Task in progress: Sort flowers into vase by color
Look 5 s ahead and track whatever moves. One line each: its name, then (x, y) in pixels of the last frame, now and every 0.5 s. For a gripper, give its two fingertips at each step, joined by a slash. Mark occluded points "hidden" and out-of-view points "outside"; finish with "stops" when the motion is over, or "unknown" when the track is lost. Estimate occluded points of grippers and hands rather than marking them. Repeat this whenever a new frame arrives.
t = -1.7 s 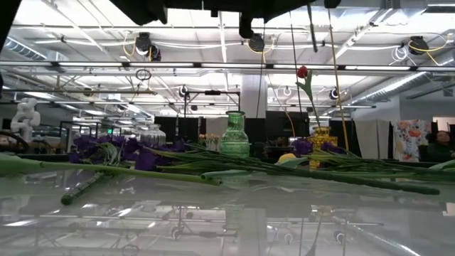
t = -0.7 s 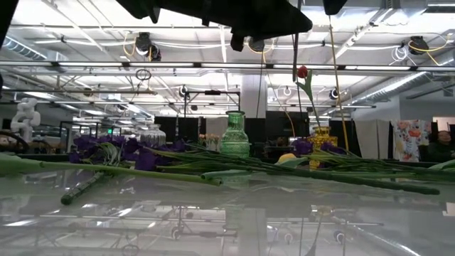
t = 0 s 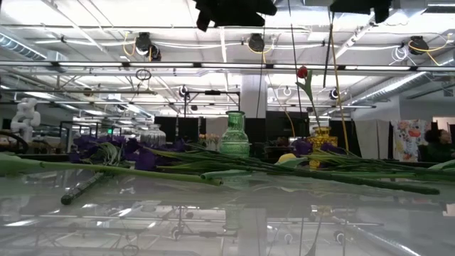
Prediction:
large red tulip: (331, 27) (332, 46) (333, 60) (334, 70) (336, 82) (340, 80) stops
robot's left gripper: (264, 23)/(274, 13) (259, 33)/(269, 25) (259, 33)/(268, 25) (258, 33)/(268, 25) (258, 35)/(267, 27) (256, 38)/(266, 31) (256, 38)/(266, 31) (259, 37)/(268, 28) (265, 34)/(272, 22) (261, 60)/(271, 46) (212, 69)/(223, 51)
robot's right gripper: (330, 9)/(330, 9) (328, 47)/(328, 47) (330, 61)/(330, 61) (327, 68)/(328, 69) (326, 83)/(333, 85) (336, 77)/(348, 85) (368, 66)/(377, 77) (396, 61)/(397, 80) (407, 41)/(400, 68) (393, 87)/(392, 103) (359, 80)/(355, 101)

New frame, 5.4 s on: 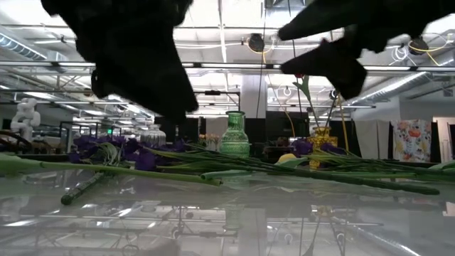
purple flower bunch: (245, 165) (245, 165) (234, 165) (214, 154) (271, 50) (333, 1) (350, 2) (345, 2) (341, 2) (309, 6) (250, 12)
robot's left gripper: (184, 123)/(194, 114) (143, 123)/(147, 115) (141, 111)/(146, 104) (143, 108)/(148, 101) (153, 22)/(159, 3) outside outside outside outside outside outside
robot's right gripper: (275, 44)/(278, 73) (210, 127)/(225, 134) (189, 175)/(210, 172) (200, 162)/(201, 162) (221, 37)/(221, 37) outside outside outside outside outside outside

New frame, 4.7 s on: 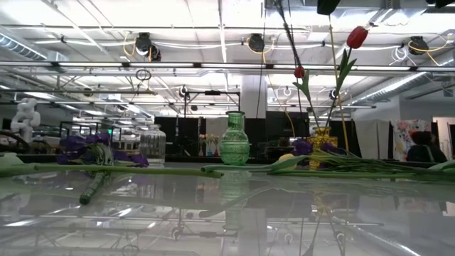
purple flower bunch: (281, 10) (229, 13) (218, 48) (222, 67) (224, 76) (225, 85) stops
robot's left gripper: outside outside (215, 29)/(216, 28) (219, 48)/(219, 48) (221, 66)/(225, 61) (214, 71)/(224, 61) (195, 60)/(203, 47) (197, 4)/outside (222, 15)/outside (219, 3)/outside (218, 3)/outside
robot's right gripper: outside outside outside/(283, 14) (289, 5)/(281, 22) (289, 4)/(281, 21) (291, 10)/(282, 27) (291, 15)/(283, 31) (334, 104)/(337, 114) (350, 138)/(370, 142) (346, 172)/(369, 172) (349, 173)/(357, 173)

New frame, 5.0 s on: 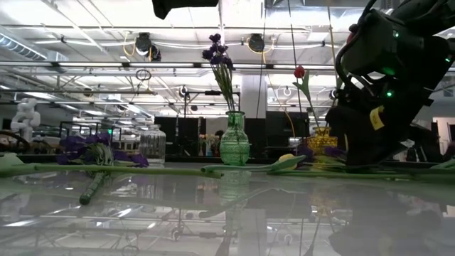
purple flower bunch: (357, 164) (334, 139) (366, 6) hidden (351, 1) (338, 1) (336, 1) (272, 9) (262, 9) (257, 10) (258, 13)
yellow tulip: (264, 166) (250, 166) stops
robot's left gripper: (218, 3)/outside (217, 5)/outside outside outside outside outside outside (283, 14)/(283, 12) (261, 34)/(261, 32) (260, 35)/(260, 33) (249, 41)/(253, 22)
robot's right gripper: (349, 173)/(357, 173) (341, 146)/(341, 146) outside outside outside outside outside outside outside outside outside

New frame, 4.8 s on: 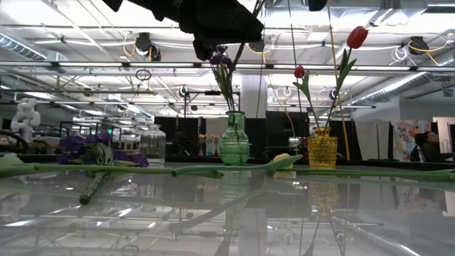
purple flower bunch: (257, 10) (259, 17) (260, 23) (262, 30) (257, 50) (254, 65) (254, 71) (253, 73) stops
robot's left gripper: (259, 36)/(261, 27) (200, 46)/(210, 31) (190, 50)/(203, 41) (190, 54)/(204, 46) (190, 54)/(204, 47) (189, 56)/(201, 49) (187, 61)/(199, 55) (188, 64)/(199, 56) (181, 51)/(191, 34) (131, 81)/(149, 46) (85, 140)/(118, 120)
robot's right gripper: outside outside (269, 2)/(269, 2) (259, 29)/(259, 29) (252, 52)/(252, 52) (244, 61)/(250, 65) (246, 46)/(257, 51) (258, 0)/(267, 6) outside outside outside

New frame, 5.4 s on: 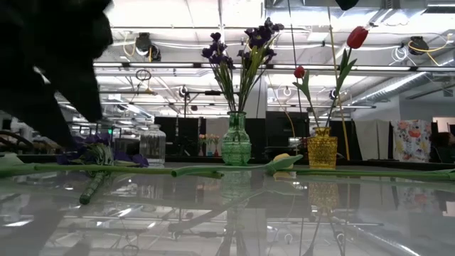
yellow tulip: (58, 168) (57, 168) (56, 168) (49, 160) (57, 113) (101, 67) (107, 70) (113, 79) (121, 95) (178, 43) hidden
robot's left gripper: (68, 143)/(95, 121) (36, 137)/outside (33, 155)/(1, 163) (12, 173)/(8, 174) (6, 81)/(6, 81) (100, 68)/(100, 68) (110, 71)/(110, 71) (112, 71)/(112, 71) (150, 40)/(144, 35) outside outside
robot's right gripper: outside outside/(330, 8) outside/(342, 1) outside outside outside (202, 79)/(207, 84) (205, 89)/(205, 90) (213, 102)/(213, 102) (247, 50)/(247, 50) outside

